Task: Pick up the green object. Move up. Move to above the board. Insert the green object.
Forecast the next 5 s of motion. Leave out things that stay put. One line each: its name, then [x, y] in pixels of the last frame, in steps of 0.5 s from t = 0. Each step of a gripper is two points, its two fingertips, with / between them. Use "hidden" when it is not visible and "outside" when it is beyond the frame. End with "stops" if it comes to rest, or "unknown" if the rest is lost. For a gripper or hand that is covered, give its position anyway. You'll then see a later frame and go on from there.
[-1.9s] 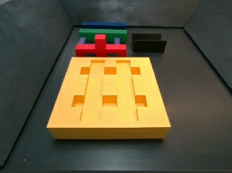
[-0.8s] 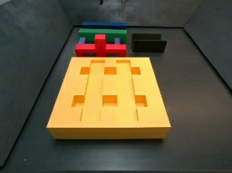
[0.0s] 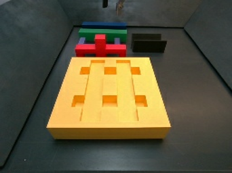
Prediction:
robot gripper: [105, 8]/[119, 16] [104, 14]/[111, 23] [107, 18]/[109, 27] [104, 24]/[105, 34] [102, 28]/[102, 37] [100, 28]/[100, 37] [99, 28]/[99, 37] [100, 32]/[100, 37] stops

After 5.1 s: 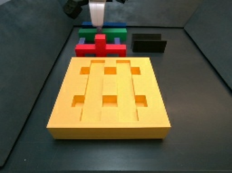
green rectangular block: [103, 35] [102, 23] hidden hidden hidden hidden hidden hidden [82, 7] [77, 32] [76, 59]
robot gripper: [100, 34]/[99, 38] [99, 20]/[99, 24] outside outside outside outside outside outside outside [67, 34]/[90, 35] [67, 56]/[89, 57]

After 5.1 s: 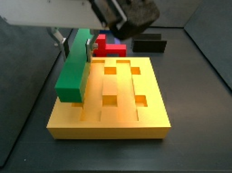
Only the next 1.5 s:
green rectangular block: [76, 64] [80, 72] [85, 79] [90, 87]
robot gripper: [67, 62]/[89, 62] [72, 69]/[93, 69] [76, 76]/[97, 76] [80, 83]/[100, 83]

